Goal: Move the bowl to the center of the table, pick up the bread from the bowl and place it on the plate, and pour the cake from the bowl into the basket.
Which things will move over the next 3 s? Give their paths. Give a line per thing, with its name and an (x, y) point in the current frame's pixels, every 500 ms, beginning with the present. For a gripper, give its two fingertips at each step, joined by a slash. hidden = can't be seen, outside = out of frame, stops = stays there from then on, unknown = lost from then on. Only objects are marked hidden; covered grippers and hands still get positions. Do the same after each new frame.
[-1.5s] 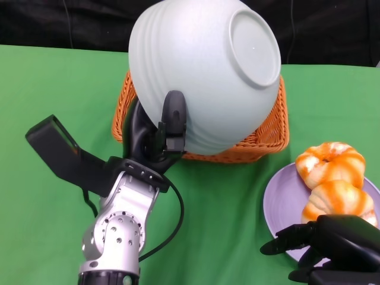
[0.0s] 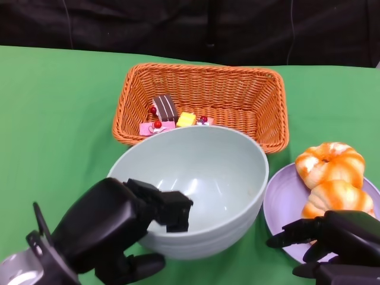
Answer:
pale blue-gray bowl: (189, 192) (172, 200) (154, 207) (151, 209) stops
left black robot gripper: (163, 261)/(178, 230) (152, 271)/(168, 247) (140, 282)/(159, 263) (155, 284)/(187, 244) (183, 269)/(198, 209) (162, 230)/(183, 209) (138, 228)/(160, 230)
right black robot gripper: (293, 271)/(267, 243) (294, 270)/(268, 242) (295, 269)/(268, 240) (290, 257)/(263, 216) (279, 243)/(254, 203) (278, 239)/(255, 219) (288, 255)/(272, 266)

